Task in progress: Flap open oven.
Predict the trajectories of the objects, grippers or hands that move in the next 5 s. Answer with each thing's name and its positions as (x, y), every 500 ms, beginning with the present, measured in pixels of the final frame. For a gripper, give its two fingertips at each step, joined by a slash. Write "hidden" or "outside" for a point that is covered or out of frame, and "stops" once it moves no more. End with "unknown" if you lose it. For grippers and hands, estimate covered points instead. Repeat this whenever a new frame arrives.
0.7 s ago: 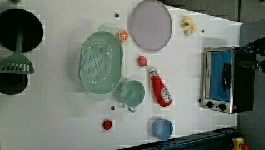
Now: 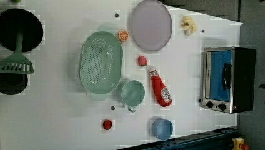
blue oven door with black handle: (219, 76) (219, 76) (219, 76) (219, 76) (219, 76) (219, 76) (219, 76) (218, 76) (212, 76) (204, 75) (198, 75)
robot gripper: (259, 87)/(260, 85) (256, 86)/(256, 84) (252, 85)/(252, 83) (245, 83)/(245, 81) (236, 82)/(236, 80) (231, 81)/(231, 79) (227, 81)/(227, 79) (223, 80)/(223, 78) (209, 78)/(209, 76) (194, 78)/(194, 76) (185, 78)/(185, 76)

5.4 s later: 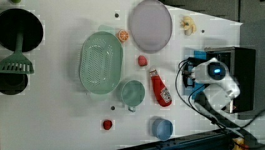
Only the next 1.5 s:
robot gripper: (184, 74)/(184, 72) (202, 68)/(200, 65) (214, 78)/(212, 75) (247, 84)/(246, 80)

